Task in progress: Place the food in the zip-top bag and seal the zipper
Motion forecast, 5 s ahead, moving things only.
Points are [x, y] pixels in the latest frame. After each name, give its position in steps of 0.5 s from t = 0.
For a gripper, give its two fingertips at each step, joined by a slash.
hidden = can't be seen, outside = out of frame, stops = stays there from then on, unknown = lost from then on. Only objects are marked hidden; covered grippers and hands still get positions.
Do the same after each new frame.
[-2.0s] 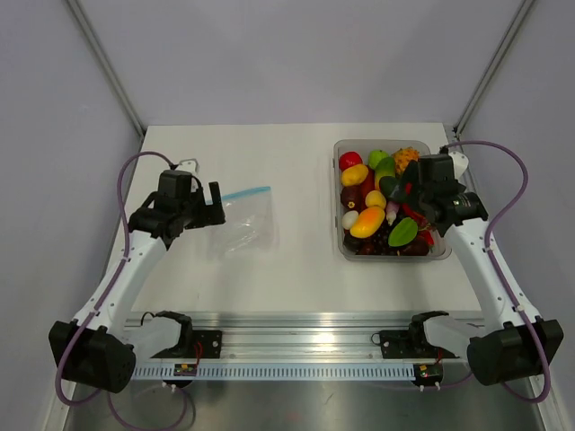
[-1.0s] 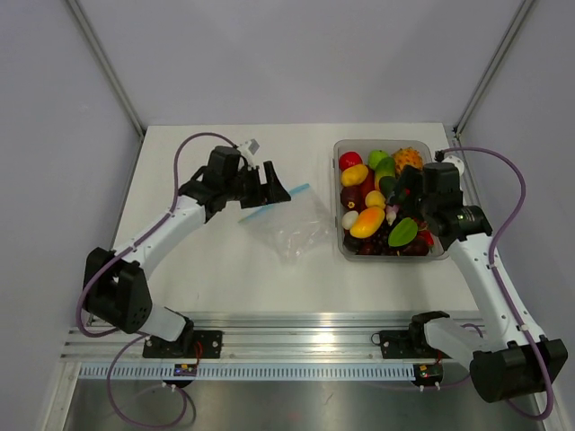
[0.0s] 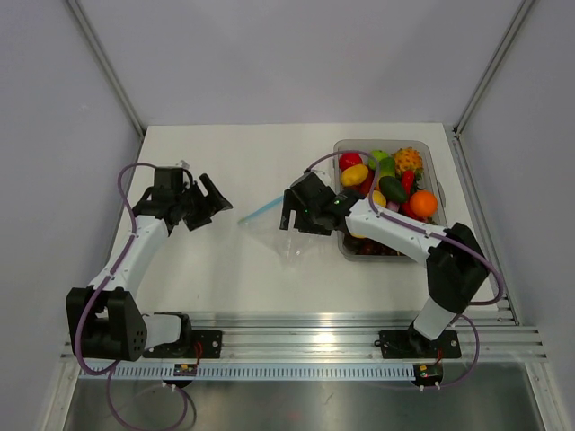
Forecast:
clear zip-top bag with blue zipper: [290, 222] [288, 219] [258, 202] [249, 219] [250, 225] [251, 227] [251, 220] [212, 196] [221, 222] [222, 226] [222, 227]
robot's left gripper: [211, 219]/[230, 205] [211, 227]/[231, 213] [196, 217]/[217, 203] [201, 205]/[219, 196] [221, 196]/[228, 191] [224, 198]/[233, 191] [243, 196]/[243, 196] [219, 171]/[219, 171] [242, 195]/[242, 195] [250, 202]/[250, 202] [251, 204]/[251, 204]
robot's right gripper: [283, 226]/[310, 230] [292, 228]/[294, 228] [277, 218]/[277, 218] [274, 230]/[274, 230] [277, 235]/[277, 235] [277, 236]/[277, 236] [271, 234]/[288, 223] [274, 215]/[297, 207] [261, 203]/[284, 204] [251, 197]/[270, 201] [250, 201]/[268, 205]

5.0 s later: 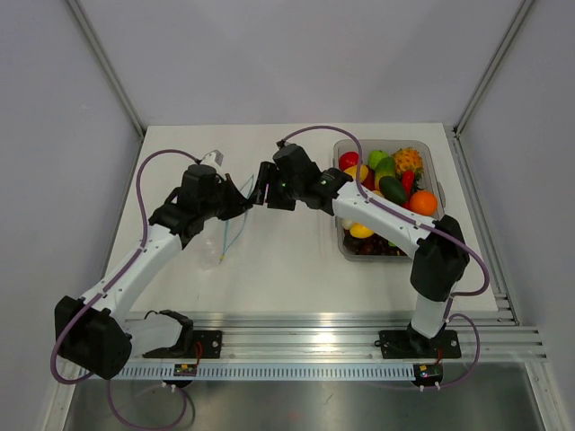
clear zip-top bag with blue zipper: [222, 227] [222, 228] [223, 230] [229, 228] [232, 229] [233, 229] [229, 225] [231, 223] [248, 218] [258, 218] [270, 217]
robot's left gripper: [251, 204]/[251, 204] [253, 208]/[253, 208] [250, 213]/[258, 212] [240, 207]/[251, 206] [245, 219]/[258, 218] [249, 223]/[255, 223] [248, 216]/[248, 216] [249, 214]/[249, 214] [252, 191]/[252, 191] [272, 201]/[272, 201] [286, 206]/[286, 206]
robot's right gripper: [250, 201]/[268, 205] [249, 198]/[266, 202] [256, 201]/[256, 201] [266, 203]/[266, 203] [266, 200]/[266, 200] [266, 199]/[266, 199] [265, 200]/[280, 203] [259, 213]/[267, 214] [288, 214]/[288, 214] [297, 212]/[297, 212] [307, 208]/[320, 211]

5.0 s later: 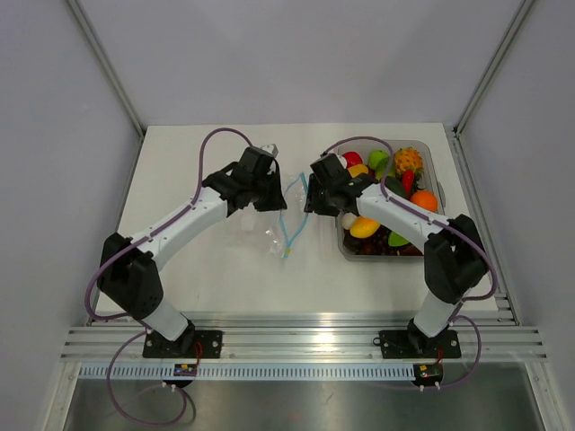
clear zip-top bag with blue zipper: [270, 217] [273, 215] [273, 215] [273, 215] [276, 215] [277, 215] [279, 216] [282, 216] [288, 214] [287, 209] [288, 203]
yellow-orange mango: [367, 222] [367, 222] [367, 222] [365, 222] [367, 218] [334, 198] [306, 208] [291, 220] [286, 226] [285, 223] [291, 219]
robot's left gripper: [286, 206]/[286, 206] [289, 204]/[289, 204] [291, 205]/[291, 205] [292, 205]/[292, 205] [295, 206]/[295, 206] [297, 206]/[297, 206] [301, 205]/[301, 205] [302, 202]/[302, 202] [301, 196]/[301, 196] [283, 169]/[283, 169] [274, 181]/[274, 181]
robot's right gripper: [306, 210]/[318, 211] [338, 202]/[363, 210] [362, 214]/[385, 229] [358, 216]/[377, 229] [363, 213]/[379, 222] [339, 192]/[355, 199] [304, 205]/[322, 209] [310, 199]/[329, 202] [316, 211]/[331, 215] [312, 177]/[312, 177] [321, 199]/[321, 199]

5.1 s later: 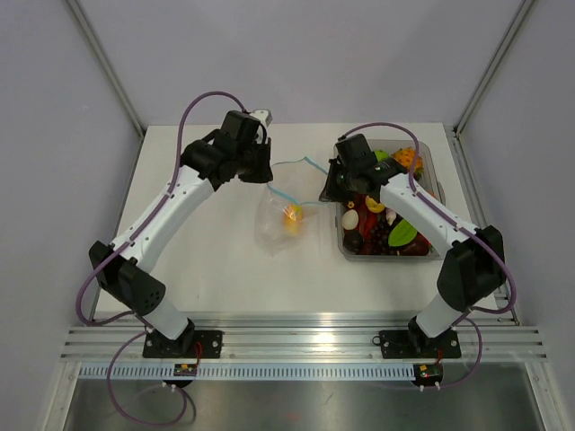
clear zip-top bag with blue zipper: [288, 202] [285, 201] [279, 205] [276, 208] [279, 207] [280, 208] stops
yellow-orange mango: [292, 218] [289, 217] [280, 219] [276, 221] [279, 220] [280, 221] [281, 222] [282, 223] [275, 225] stops
green starfruit: [402, 232] [402, 232] [402, 232] [402, 231] [401, 231] [388, 222] [362, 207] [336, 191] [294, 215] [289, 218] [289, 218]
robot's left gripper: [271, 177]/[271, 177] [272, 176]/[272, 176] [272, 183]/[272, 183] [275, 181]/[275, 181] [278, 183]/[278, 183] [280, 184]/[280, 184] [284, 184]/[284, 184] [285, 186]/[285, 186] [285, 186]/[285, 186] [286, 186]/[286, 186] [291, 189]/[291, 189]
robot's right gripper: [321, 198]/[322, 198] [312, 187]/[336, 191] [385, 211]/[409, 223] [397, 217]/[420, 234] [393, 216]/[413, 231] [397, 220]/[411, 230] [400, 208]/[414, 218] [330, 172]/[345, 177] [300, 184]/[328, 189] [387, 155]/[410, 166] [412, 162]/[432, 174]

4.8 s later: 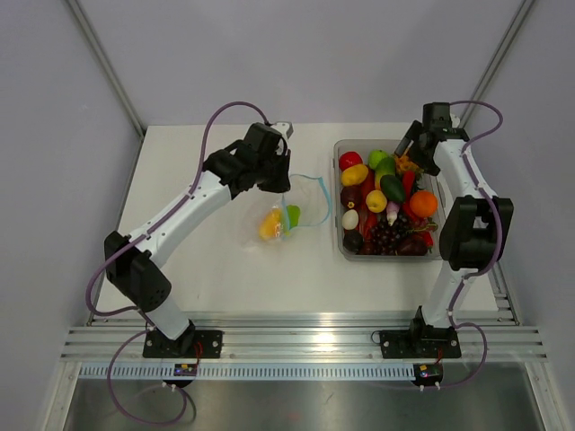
long red chili pepper: [408, 196] [408, 196] [407, 198] [409, 185] [340, 181] [310, 195] [315, 204] [311, 204] [308, 203] [304, 197] [301, 196]
robot's left gripper: [289, 187]/[289, 187] [291, 189]/[291, 189] [291, 190]/[291, 190] [292, 192]/[292, 192] [296, 192]/[296, 192] [301, 190]/[301, 190] [304, 192]/[304, 192] [304, 192]/[304, 192] [303, 191]/[303, 191] [295, 183]/[295, 183] [290, 182]/[290, 182]
robot's right gripper: [402, 157]/[425, 170] [410, 161]/[425, 170] [404, 181]/[411, 186] [416, 155]/[424, 160] [336, 145]/[343, 150] [312, 164]/[320, 169] [319, 176]/[326, 181] [309, 182]/[321, 189] [310, 180]/[331, 190] [320, 189]/[344, 197] [324, 199]/[324, 199]

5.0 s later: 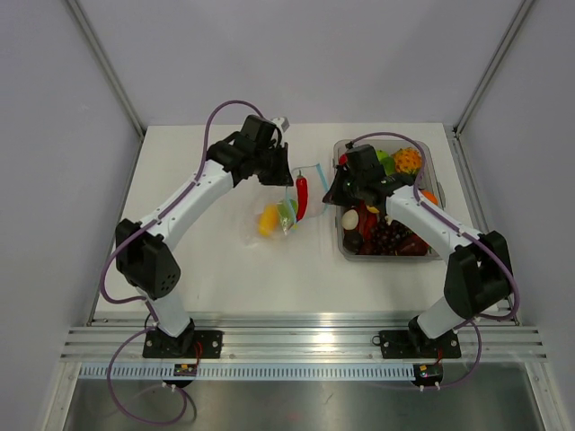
clear zip-top bag with blue zipper: [285, 207] [283, 187] [282, 187] [285, 201] stops
yellow-orange mango: [269, 220] [281, 206] [266, 211] [273, 220] stops
green starfruit: [287, 214] [292, 198] [279, 200] [288, 209] stops
long red chili pepper: [301, 197] [299, 187] [284, 205] [290, 228] stops
robot's left gripper: [292, 182]/[292, 182] [266, 174]/[266, 174] [274, 168]/[274, 168] [277, 183]/[277, 183] [278, 182]/[278, 182] [278, 182]/[278, 182] [280, 185]/[280, 185] [281, 185]/[281, 185] [281, 188]/[281, 188] [282, 189]/[282, 189] [284, 191]/[284, 191]
robot's right gripper: [325, 200]/[325, 200] [306, 177]/[306, 177] [311, 175]/[311, 175] [307, 186]/[323, 188] [388, 139]/[410, 152] [406, 155]/[429, 169] [403, 149]/[427, 162] [400, 155]/[420, 164] stops

